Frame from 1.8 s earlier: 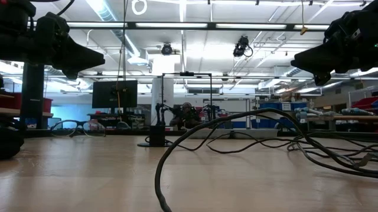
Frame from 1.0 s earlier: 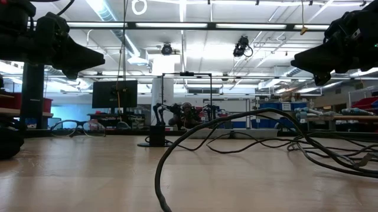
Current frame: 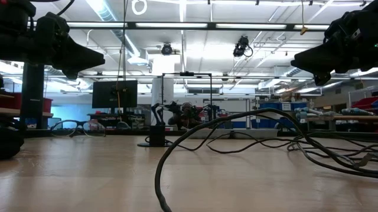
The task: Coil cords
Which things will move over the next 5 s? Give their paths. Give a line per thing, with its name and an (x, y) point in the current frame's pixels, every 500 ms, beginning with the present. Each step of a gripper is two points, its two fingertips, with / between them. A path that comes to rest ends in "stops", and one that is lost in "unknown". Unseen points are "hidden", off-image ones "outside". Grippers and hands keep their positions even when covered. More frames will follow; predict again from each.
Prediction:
robot's right gripper: (294, 58)/(290, 64) (294, 58)/(290, 64) (294, 59)/(290, 64) (294, 59)/(290, 64) (294, 58)/(290, 64) (294, 58)/(290, 64) (294, 58)/(290, 64) (294, 59)/(290, 64) (294, 59)/(290, 64) (294, 58)/(290, 64) (293, 48)/(290, 54)

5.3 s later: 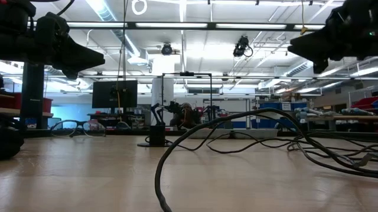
black spool: (157, 137) (157, 137) (157, 137) (157, 137) (156, 137) (166, 115) (180, 92) (189, 75) (193, 62) (191, 58) (194, 64)
robot's left gripper: (104, 61)/(103, 57) (104, 61)/(103, 57) (104, 61)/(103, 57) (104, 61)/(103, 57) (104, 61)/(103, 57) (104, 61)/(103, 57) (105, 56)/(103, 51) (110, 47)/(108, 39) (142, 55)/(142, 49) (178, 53)/(176, 46) (183, 59)/(181, 52)
robot's right gripper: (289, 43)/(286, 48) (252, 62)/(254, 69) (201, 93)/(207, 105) (167, 113)/(175, 127) (155, 128)/(159, 134) (164, 102)/(164, 102) (187, 74)/(187, 74) (195, 55)/(195, 55) (190, 46)/(190, 46) (190, 44)/(190, 44) (192, 52)/(192, 52)

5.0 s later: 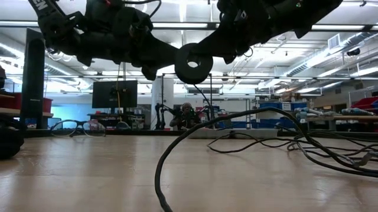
black spool: (194, 64) (191, 59) (190, 57) (188, 54) (191, 54) (190, 52) (189, 57) (176, 79) (151, 84) (135, 87) (142, 84)
long black cord: (280, 139) (280, 139) (280, 138) (280, 138) (280, 138) (280, 138) (280, 139) (278, 139) (275, 137) (276, 134) (280, 127)
robot's left gripper: (183, 59)/(181, 52) (182, 59)/(181, 53) (182, 60)/(181, 53) (184, 57)/(183, 50) (186, 55)/(184, 47) (185, 49)/(185, 48) (186, 53)/(186, 53) (168, 78)/(168, 78) (142, 80)/(142, 80) (126, 85)/(126, 85) (136, 83)/(136, 83)
robot's right gripper: (192, 52)/(192, 52) (189, 47)/(189, 47) (188, 45)/(188, 45) (187, 42)/(187, 42) (187, 42)/(187, 42) (187, 39)/(187, 39) (187, 36)/(187, 39) (219, 39)/(220, 42) (233, 58)/(233, 59) (227, 77)/(228, 78) (190, 95)/(192, 96)

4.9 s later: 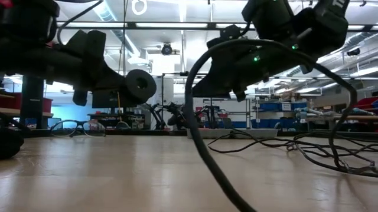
black spool: (138, 87) (155, 75) (166, 68) (166, 68) (166, 68) (166, 69) (165, 72) (165, 75) (164, 75) (164, 71) (163, 71)
long black cord: (280, 128) (281, 126) (282, 126) (284, 128) (298, 140) (300, 145) (301, 144) (305, 145) (305, 147) (304, 148) (302, 148)
robot's left gripper: (132, 84)/(132, 84) (154, 70)/(154, 70) (158, 66)/(158, 66) (158, 66)/(158, 66) (158, 66)/(158, 66) (158, 66)/(158, 66) (158, 71)/(158, 71) (157, 74)/(157, 74) (157, 74)/(157, 74) (156, 68)/(156, 68) (155, 70)/(155, 70)
robot's right gripper: (189, 93)/(191, 94) (193, 102)/(198, 106) (185, 107)/(190, 112) (170, 119)/(175, 122) (172, 124)/(176, 126) (175, 126)/(175, 126) (193, 102)/(193, 102) (176, 52)/(176, 52) (148, 63)/(148, 63) (171, 98)/(172, 98) (210, 123)/(211, 123)

